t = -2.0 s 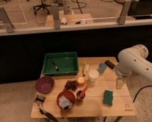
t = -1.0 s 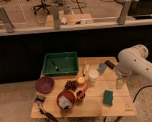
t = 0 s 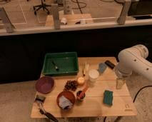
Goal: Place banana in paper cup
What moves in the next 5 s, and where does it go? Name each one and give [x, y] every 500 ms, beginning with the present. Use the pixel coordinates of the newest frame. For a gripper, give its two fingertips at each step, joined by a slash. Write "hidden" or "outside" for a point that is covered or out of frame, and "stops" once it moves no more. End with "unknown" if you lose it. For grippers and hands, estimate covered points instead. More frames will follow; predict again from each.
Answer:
robot's right gripper: [117, 88]/[113, 71] [115, 83]/[110, 66] [106, 73]/[99, 59] [103, 73]/[91, 63] [103, 73]/[92, 63] [101, 68]/[88, 62] [99, 66]/[85, 61] [96, 65]/[83, 61] [96, 67]/[83, 63] [95, 68]/[82, 64] [95, 68]/[82, 65]

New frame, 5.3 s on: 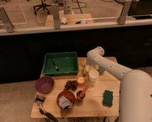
peeled yellow banana: [86, 69] [86, 69] [86, 69] [87, 69] [88, 67] [88, 63] [91, 60] [94, 59] [98, 61] [100, 63] [101, 63]
robot's right gripper: [95, 68]/[82, 65] [94, 69]/[82, 67] [91, 69]/[84, 68] [90, 69]/[85, 68] [89, 67]/[87, 66] [89, 63]/[88, 62] [92, 58]/[91, 58] [95, 59]/[94, 58] [100, 61]/[99, 60] [102, 64]/[102, 63] [102, 64]/[102, 63]

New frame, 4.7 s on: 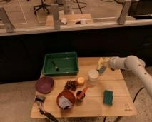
peeled yellow banana: [101, 63] [100, 63] [100, 63] [98, 63] [97, 64] [96, 65] [95, 65] [95, 65] stops
robot's right gripper: [102, 64]/[102, 63] [102, 63]/[102, 63] [101, 63]/[101, 63] [100, 63]/[99, 63] [99, 64]/[98, 64] [98, 65]/[98, 64] [98, 65]/[97, 65] [97, 65]/[97, 65] [97, 65]/[96, 65] stops

